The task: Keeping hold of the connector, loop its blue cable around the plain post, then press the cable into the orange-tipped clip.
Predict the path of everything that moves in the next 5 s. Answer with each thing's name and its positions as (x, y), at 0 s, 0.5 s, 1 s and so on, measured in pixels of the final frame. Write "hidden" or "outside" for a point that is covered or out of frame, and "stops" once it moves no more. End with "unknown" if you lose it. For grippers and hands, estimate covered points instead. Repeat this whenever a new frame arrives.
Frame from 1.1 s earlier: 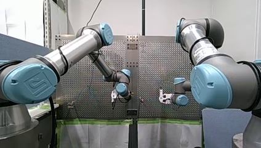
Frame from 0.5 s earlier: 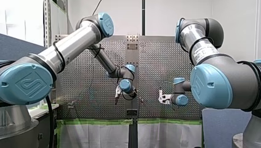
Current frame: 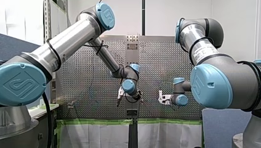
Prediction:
robot's left gripper: (139, 97) (138, 102) (139, 101) (137, 101) (133, 102) (133, 102) (132, 101) (131, 99) (137, 100) (139, 104) (139, 104)

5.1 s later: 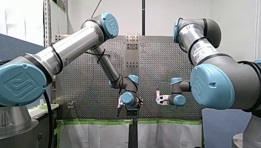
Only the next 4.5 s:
thin blue cable with connector: (113, 96) (113, 96) (113, 96) (114, 94) (115, 92) (116, 91) stops
robot's left gripper: (139, 104) (139, 105) (139, 105) (138, 100) (139, 91) (135, 87) (132, 84) stops

